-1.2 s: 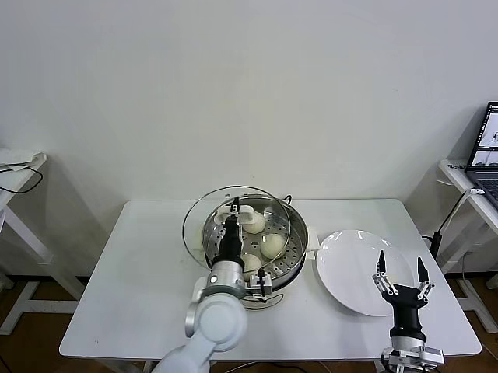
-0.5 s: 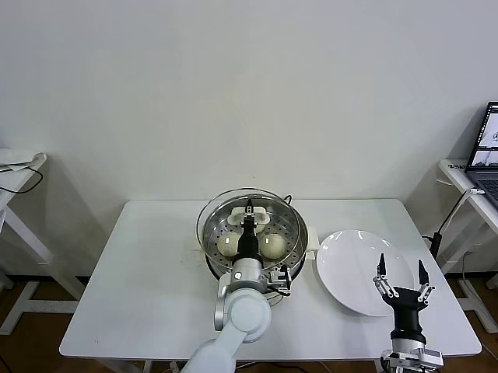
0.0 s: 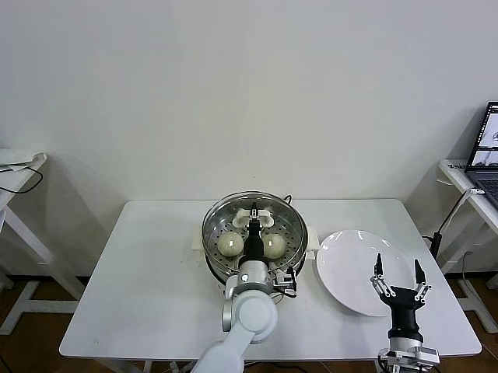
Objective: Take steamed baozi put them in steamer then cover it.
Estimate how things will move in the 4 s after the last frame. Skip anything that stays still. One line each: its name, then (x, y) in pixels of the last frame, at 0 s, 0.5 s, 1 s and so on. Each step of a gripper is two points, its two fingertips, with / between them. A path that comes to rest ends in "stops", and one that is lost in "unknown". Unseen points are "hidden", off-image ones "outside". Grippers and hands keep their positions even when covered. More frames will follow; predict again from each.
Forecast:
robot's left gripper: (255, 202)/(255, 205) (258, 204)/(257, 207) (258, 206)/(258, 209) (260, 205)/(260, 212) (250, 205)/(250, 224) (225, 211)/(234, 233) (169, 218)/(201, 236) (144, 231)/(181, 243) (141, 236)/(178, 247)
robot's right gripper: (420, 261)/(383, 255) (415, 261)/(379, 255) (414, 260)/(377, 255) (414, 259)/(377, 254) (411, 258)/(375, 253) (413, 256)/(377, 252) (410, 248)/(373, 245) (403, 245)/(366, 242) (401, 247)/(365, 245)

